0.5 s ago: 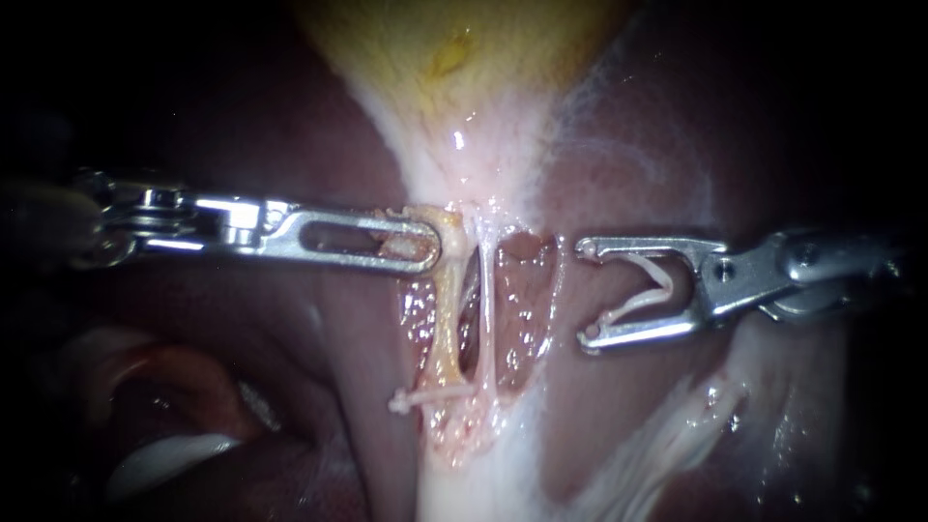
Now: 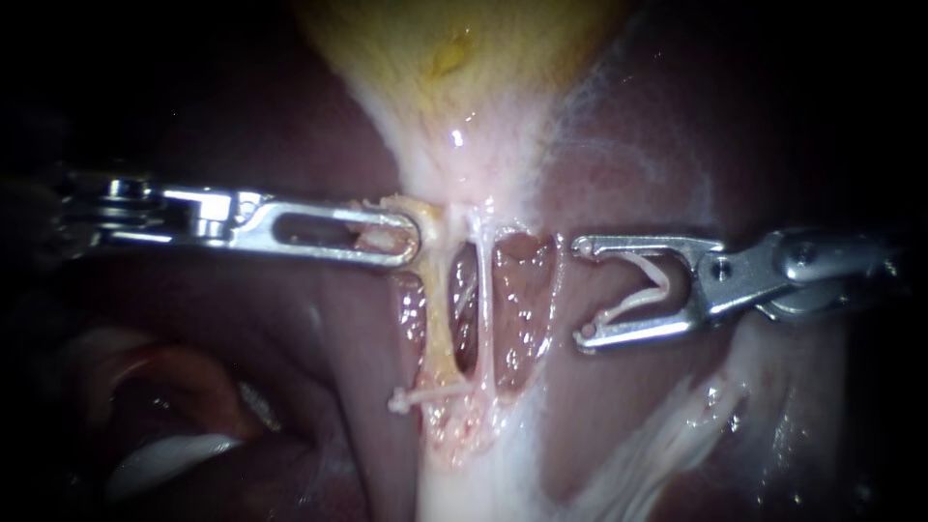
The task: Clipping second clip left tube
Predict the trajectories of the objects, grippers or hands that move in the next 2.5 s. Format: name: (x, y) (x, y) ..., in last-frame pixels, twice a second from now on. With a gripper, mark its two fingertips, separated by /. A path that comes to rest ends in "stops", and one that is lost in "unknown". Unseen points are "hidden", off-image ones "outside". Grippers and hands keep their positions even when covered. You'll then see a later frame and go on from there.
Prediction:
white surgical clip: (624, 291) (616, 296) (526, 328) (465, 348) (442, 364) (428, 374)
left gripper: (419, 238)/(413, 242) (399, 239)/(393, 244) (400, 241)/(394, 245) (406, 241)/(400, 245) stops
right gripper: (574, 245)/(579, 344) (566, 248)/(570, 348) (478, 284)/(483, 378) (422, 304)/(419, 397) (393, 329)/(395, 412) (376, 344)/(381, 421)

